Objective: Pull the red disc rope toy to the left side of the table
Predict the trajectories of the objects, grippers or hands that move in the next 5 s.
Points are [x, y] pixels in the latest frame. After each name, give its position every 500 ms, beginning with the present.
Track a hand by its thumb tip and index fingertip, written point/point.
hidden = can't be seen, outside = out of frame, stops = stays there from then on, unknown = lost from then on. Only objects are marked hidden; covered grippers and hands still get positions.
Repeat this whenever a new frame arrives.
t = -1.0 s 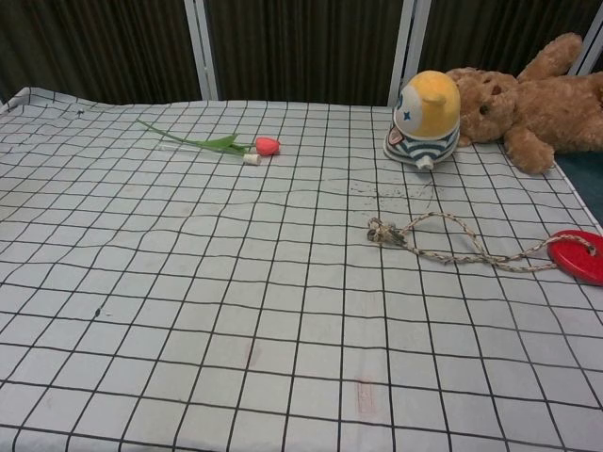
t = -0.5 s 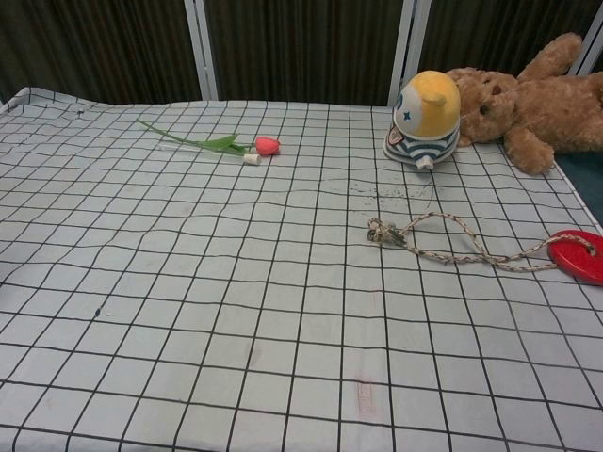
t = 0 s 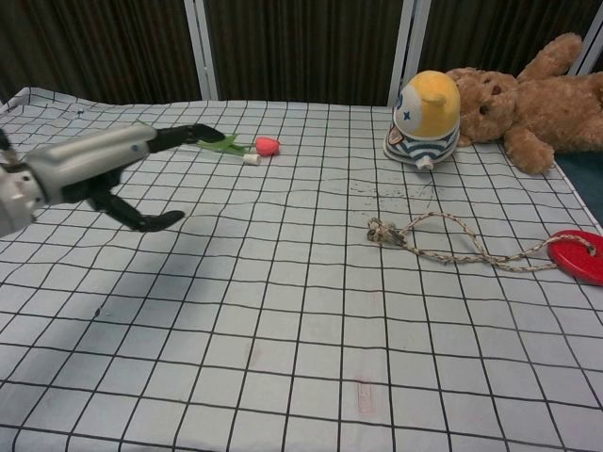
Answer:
red disc rope toy: [505, 249] [505, 249] [505, 249] [505, 249] [503, 253] [494, 256] [487, 257] [470, 247] [276, 220] [81, 212] [33, 231]
five-fingered robot hand: [184, 215]/[224, 137] [343, 234]/[380, 169] [383, 250]/[401, 202] [366, 259]/[379, 224] [364, 260]/[364, 240] [348, 266]/[344, 249] [345, 259]/[326, 251] [334, 227]/[315, 220] [134, 164]/[115, 155] outside outside

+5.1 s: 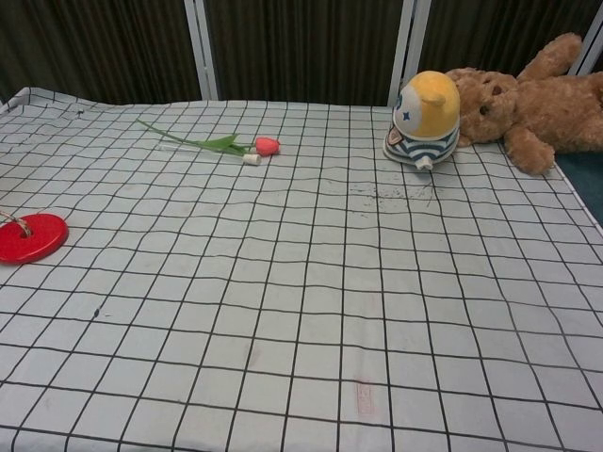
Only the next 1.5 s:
red disc rope toy: [21, 236] [25, 228] [30, 228] [33, 235]
robot's left hand: outside [2, 111] [22, 143] outside

